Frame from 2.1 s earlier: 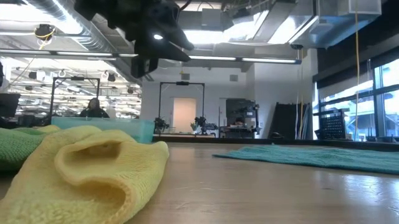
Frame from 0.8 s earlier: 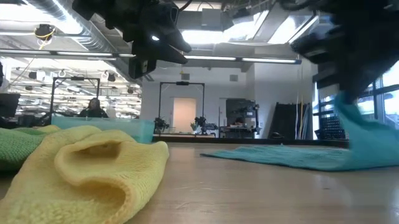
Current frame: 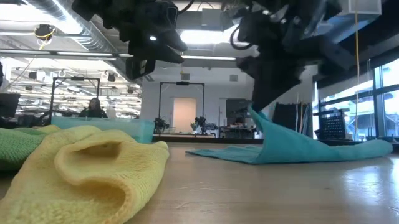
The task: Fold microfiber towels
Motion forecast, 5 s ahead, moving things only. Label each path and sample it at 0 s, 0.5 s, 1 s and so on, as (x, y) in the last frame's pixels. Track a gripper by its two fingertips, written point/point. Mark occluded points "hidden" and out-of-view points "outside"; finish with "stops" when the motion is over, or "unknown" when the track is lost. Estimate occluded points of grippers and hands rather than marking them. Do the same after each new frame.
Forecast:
teal microfiber towel: (291, 145) (263, 141) (258, 142) (257, 143) (266, 150) stops
robot's left gripper: (182, 61)/(184, 51) (179, 75)/(183, 66) (192, 75)/(198, 58) (190, 90)/(197, 73) (184, 95)/(191, 79) (174, 103)/(179, 89) (176, 105)/(183, 93) (175, 109)/(183, 98) stops
robot's right gripper: (253, 111)/(252, 111) (219, 95)/(218, 95) (206, 82)/(206, 83) (199, 76)/(199, 80) (216, 72)/(219, 76) (281, 97)/(285, 108) (351, 127)/(355, 137) (324, 129)/(336, 139) (323, 136)/(337, 147) (317, 135)/(328, 145) (322, 139)/(325, 143)

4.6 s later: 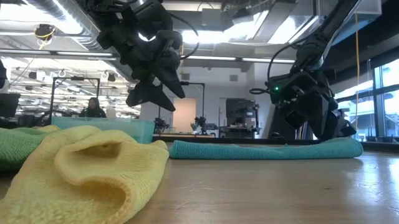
teal microfiber towel: (266, 150) (269, 149) (270, 148) (266, 144) (263, 137) (261, 133) (259, 131) stops
robot's left gripper: (174, 109)/(183, 97) (175, 110)/(183, 98) (175, 110)/(183, 98) (175, 110)/(184, 99) (212, 75)/(217, 61) (230, 80)/(234, 66) (259, 86)/(262, 72) (257, 87)/(259, 73) (264, 99)/(265, 83) (265, 107)/(267, 91) (265, 117)/(268, 101)
robot's right gripper: (318, 136)/(327, 144) (322, 139)/(324, 141) (324, 136)/(324, 137) (283, 115)/(283, 115) (273, 97)/(273, 97) (262, 77)/(262, 78) (268, 78)/(267, 78) stops

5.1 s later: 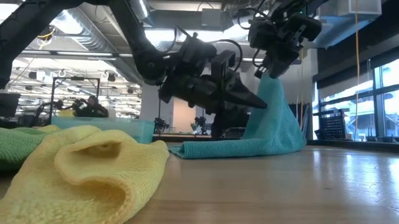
teal microfiber towel: (257, 130) (256, 129) (253, 129) (251, 131) (246, 132) (241, 134) (234, 135) (221, 138) (208, 140) (202, 143) (200, 144)
robot's left gripper: (263, 121)/(266, 106) (252, 134)/(255, 117) (245, 139)/(248, 122) (244, 136)/(248, 120) (240, 136)/(243, 118) (237, 136)/(241, 118) (227, 131)/(227, 130) (192, 132)/(192, 132) (180, 136)/(180, 136) (179, 140)/(179, 140) (166, 145)/(169, 143)
robot's right gripper: (270, 77)/(270, 78) (271, 77)/(271, 77) (271, 78)/(271, 78) (277, 88)/(277, 88) (280, 89)/(280, 89) (278, 93)/(278, 93) (274, 101)/(274, 101) (241, 98)/(241, 98) (234, 122)/(233, 122) (223, 120)/(223, 120) (228, 127)/(229, 126)

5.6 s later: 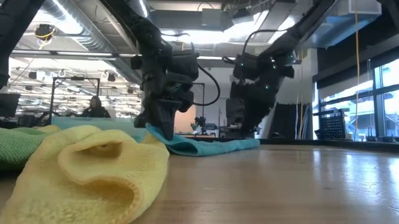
teal microfiber towel: (199, 145) (206, 146) (231, 147) (250, 148) (266, 149) (266, 149) (266, 149) (265, 149) (257, 145) (252, 133) (261, 125)
yellow microfiber towel: (89, 175) (91, 175) (110, 174) stops
robot's left gripper: (167, 142)/(170, 139) (158, 141)/(161, 138) (133, 140)/(135, 138) (162, 113)/(163, 110) (168, 110)/(169, 108) (174, 109)/(175, 106) (167, 110)/(167, 108) (164, 111)/(163, 109) (164, 111)/(164, 108) (165, 111)/(165, 108) (185, 93)/(183, 89)
robot's right gripper: (240, 136)/(239, 137) (262, 157)/(263, 158) (287, 156)/(288, 156) (309, 154)/(311, 155) (300, 126)/(305, 128) (254, 87)/(248, 93) (258, 159)/(249, 152) (253, 163)/(248, 158) (248, 152)/(248, 152) (255, 121)/(255, 121) (259, 84)/(259, 84)

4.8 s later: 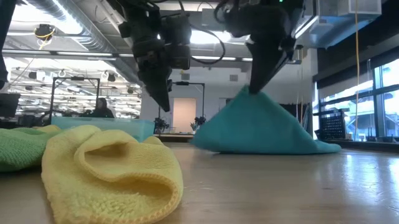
teal microfiber towel: (258, 128) (264, 122) (263, 121) (263, 121) (263, 121) (266, 119) (272, 117) (283, 115) (294, 116) (299, 122) (297, 128)
robot's left gripper: (168, 110)/(168, 108) (205, 72)/(203, 67) (220, 79)/(212, 67) (218, 113)/(209, 101) (213, 130)/(210, 124) (211, 125)/(210, 123) (221, 79)/(221, 79) (221, 54)/(221, 54) (247, 66)/(247, 66) (251, 75)/(251, 75) (247, 85)/(247, 85)
robot's right gripper: (253, 94)/(253, 94) (264, 84)/(264, 84) (260, 82)/(260, 82) (261, 81)/(261, 81) (261, 81)/(261, 81) (263, 80)/(263, 80) (288, 75)/(289, 75) (320, 32)/(321, 33) (358, 88)/(358, 88) (356, 93)/(357, 93) (337, 105)/(337, 104)

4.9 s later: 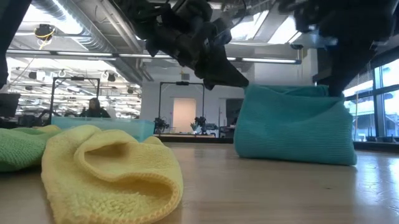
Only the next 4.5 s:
teal microfiber towel: (294, 126) (309, 139) (318, 147) stops
robot's left gripper: (247, 83)/(247, 83) (252, 108)/(253, 107) (253, 105)/(254, 102) (253, 96)/(254, 91) (250, 92)/(250, 86) (226, 63)/(227, 58) (208, 39)/(210, 34) (205, 39)/(208, 35) (205, 40)/(207, 35) (200, 41)/(202, 36)
robot's right gripper: (336, 97)/(336, 97) (357, 126)/(357, 126) (359, 127)/(359, 126) (328, 69)/(345, 76) (315, 85)/(329, 100) (293, 98)/(300, 111) (297, 120)/(292, 130) (272, 121)/(264, 125) (294, 131)/(283, 136) (293, 132)/(279, 138)

